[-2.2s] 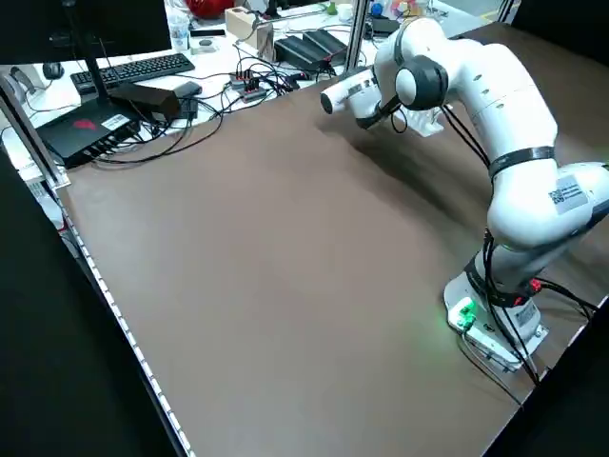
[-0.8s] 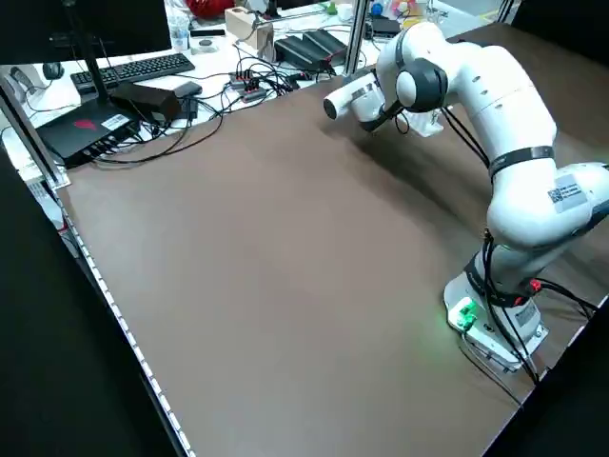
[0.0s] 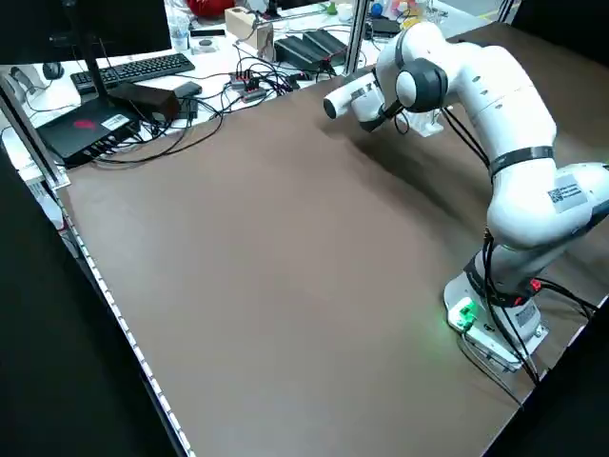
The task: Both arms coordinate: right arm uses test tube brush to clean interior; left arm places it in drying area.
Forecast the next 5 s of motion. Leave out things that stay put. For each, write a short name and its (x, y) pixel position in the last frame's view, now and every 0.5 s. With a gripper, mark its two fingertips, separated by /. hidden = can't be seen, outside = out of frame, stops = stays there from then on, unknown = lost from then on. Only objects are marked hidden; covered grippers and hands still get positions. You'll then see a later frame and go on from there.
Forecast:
robot gripper: (398, 72)/(407, 69) (398, 72)/(407, 69) (398, 72)/(407, 69) (397, 73)/(407, 69) (396, 76)/(406, 72) (395, 78)/(407, 73) (393, 81)/(409, 75) (391, 84)/(412, 76) outside outside outside

